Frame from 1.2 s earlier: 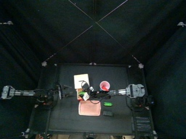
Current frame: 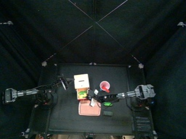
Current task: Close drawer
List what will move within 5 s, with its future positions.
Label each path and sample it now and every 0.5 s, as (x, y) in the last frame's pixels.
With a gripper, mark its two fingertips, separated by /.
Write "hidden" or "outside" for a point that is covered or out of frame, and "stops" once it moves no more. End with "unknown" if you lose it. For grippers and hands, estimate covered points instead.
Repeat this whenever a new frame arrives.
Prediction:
wooden drawer with red front: (83, 94) (83, 94) (83, 94) (83, 94) (83, 94) (83, 94) (83, 94) (83, 93) (83, 92) (82, 89) (82, 85)
left gripper: (75, 79)/(75, 80) (77, 74)/(77, 75) (80, 75)/(79, 76) (80, 75)/(79, 76) (79, 75)/(78, 75) (78, 75)/(78, 76) (79, 76)/(79, 77) stops
right gripper: (84, 98)/(85, 96) (84, 100)/(85, 99) (84, 101)/(84, 100) (84, 101)/(84, 100) (84, 101)/(84, 100) (83, 102)/(84, 100) (83, 101)/(83, 100) (82, 100)/(83, 99) (81, 99)/(82, 98) (80, 95)/(81, 94) (80, 92)/(80, 91)

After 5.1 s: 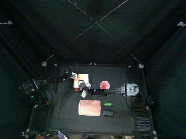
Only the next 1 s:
left gripper: (80, 75)/(80, 76) (80, 75)/(80, 76) (78, 72)/(78, 73)

